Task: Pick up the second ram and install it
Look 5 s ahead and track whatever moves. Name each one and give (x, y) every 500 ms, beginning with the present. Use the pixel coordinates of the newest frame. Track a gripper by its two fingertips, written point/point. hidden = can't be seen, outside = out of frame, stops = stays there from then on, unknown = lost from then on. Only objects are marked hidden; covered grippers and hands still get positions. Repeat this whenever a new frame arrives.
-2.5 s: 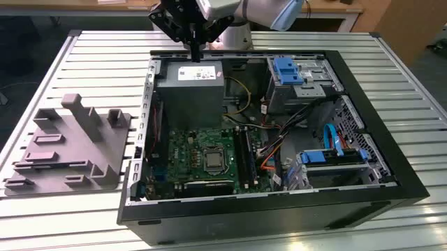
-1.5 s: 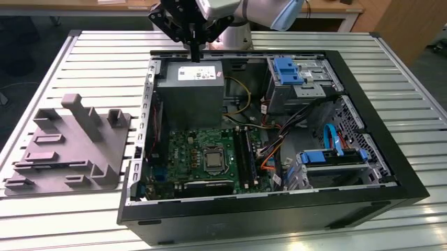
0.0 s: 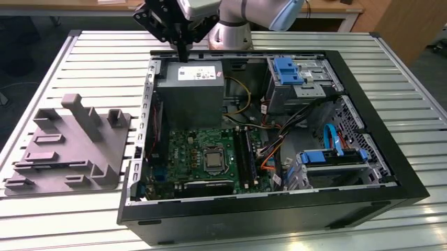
gripper: (186, 63)/(186, 63) (179, 64)/(179, 64) (173, 64)/(173, 64) (166, 64)/(166, 64) (160, 64)/(160, 64) (155, 64)/(155, 64) (149, 64)/(149, 64) (143, 65)/(143, 65) (136, 65)/(135, 65) (128, 65)/(128, 65) (120, 65)/(120, 65)

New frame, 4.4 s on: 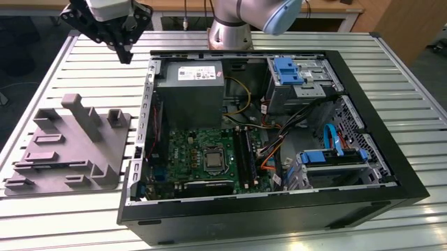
gripper: (129, 65)/(129, 65) (121, 65)/(121, 65) (113, 66)/(113, 66) (105, 66)/(104, 66) (97, 66)/(96, 66) (89, 66)/(88, 66) (82, 66)/(82, 66) (76, 67)/(76, 67) (70, 67)/(70, 67) (64, 67)/(64, 67) (58, 68)/(58, 68)

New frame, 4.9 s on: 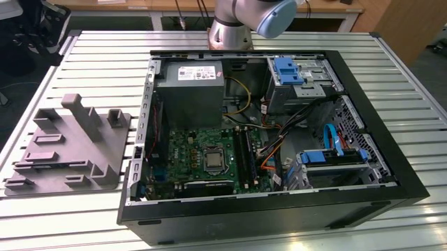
gripper: (60, 68)/(59, 68) (54, 69)/(54, 69) (51, 70)/(51, 70) (47, 73)/(47, 73) (45, 75)/(45, 75) (45, 76)/(45, 76) (44, 79)/(44, 79) (43, 83)/(42, 83) (41, 88)/(41, 88) (39, 93)/(39, 93) (38, 97)/(38, 97)

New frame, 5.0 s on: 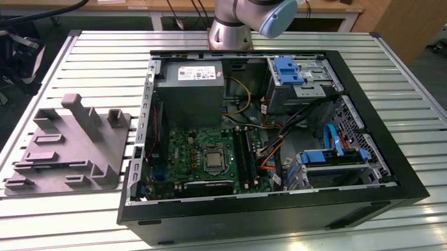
gripper: (38, 97)/(38, 97) (36, 100)/(36, 100) (34, 104)/(34, 104) (33, 108)/(33, 108) (32, 111)/(31, 111) (31, 115)/(31, 115) (32, 119)/(32, 119) (33, 123)/(33, 123) (33, 126)/(33, 126) (33, 129)/(33, 129) (33, 132)/(33, 132)

